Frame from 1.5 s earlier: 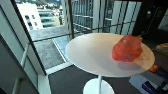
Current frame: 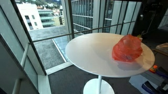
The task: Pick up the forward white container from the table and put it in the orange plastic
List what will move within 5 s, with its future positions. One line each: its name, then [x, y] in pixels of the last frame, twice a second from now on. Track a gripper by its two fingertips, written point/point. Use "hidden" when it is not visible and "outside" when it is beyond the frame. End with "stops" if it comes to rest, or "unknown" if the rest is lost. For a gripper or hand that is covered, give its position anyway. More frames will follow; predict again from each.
white cylindrical container: [138, 45] [138, 45] [138, 45] [138, 45] [138, 45] [138, 45] [138, 45] [138, 45] [138, 45] [139, 38] [140, 31]
black robot gripper: [144, 20]/[152, 22] [142, 23]/[150, 25] [141, 26]/[149, 28] [140, 31]/[147, 34] [138, 36]/[146, 38] [137, 38]/[144, 40] [137, 39]/[144, 41] [137, 39]/[143, 41] [137, 39]/[142, 41] [138, 32]/[143, 34] [139, 25]/[144, 27]

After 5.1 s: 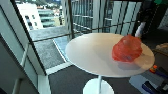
white cylindrical container: [140, 30] [140, 29] [140, 27] [139, 27] [134, 32] [131, 36] [130, 40] [129, 43] [129, 46] [129, 47] [129, 47]
black robot gripper: [140, 24]/[145, 26] [140, 22]/[145, 24] [139, 21]/[145, 23] [138, 21]/[144, 23] [133, 26]/[138, 27] [129, 31]/[134, 33] [128, 36]/[133, 37] [128, 39]/[133, 40] [127, 41]/[133, 42] [127, 43]/[133, 44] [127, 43]/[133, 44]

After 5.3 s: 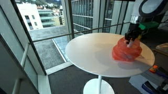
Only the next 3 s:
black robot gripper: [128, 43]/[133, 44] [126, 42]/[134, 41] [126, 40]/[135, 39] [128, 35]/[136, 35] [131, 31]/[139, 31] [134, 26]/[142, 27] [137, 22]/[145, 23]

